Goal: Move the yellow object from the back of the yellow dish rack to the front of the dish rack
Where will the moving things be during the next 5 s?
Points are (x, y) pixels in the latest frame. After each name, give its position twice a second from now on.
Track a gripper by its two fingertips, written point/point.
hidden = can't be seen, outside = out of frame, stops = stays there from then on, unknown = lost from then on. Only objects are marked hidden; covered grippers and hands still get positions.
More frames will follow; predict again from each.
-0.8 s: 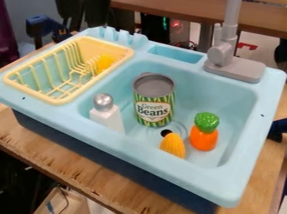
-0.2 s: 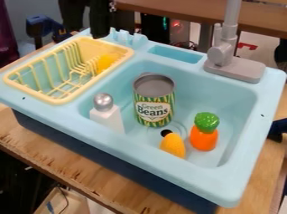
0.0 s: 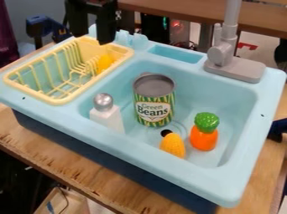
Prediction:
yellow toy corn piece: (106, 65) (106, 65) (106, 65) (106, 65) (106, 65) (106, 65) (105, 56) (90, 32) (67, 52) (65, 76) (65, 94)
black robot gripper: (79, 35)/(106, 42) (89, 46)/(113, 53) (91, 53)/(113, 60) (87, 56)/(110, 63) (87, 59)/(109, 65) (95, 60)/(110, 64) (93, 49)/(107, 53) (75, 24)/(91, 28) (52, 44)/(70, 49) (50, 72)/(67, 76) (51, 91)/(67, 95)

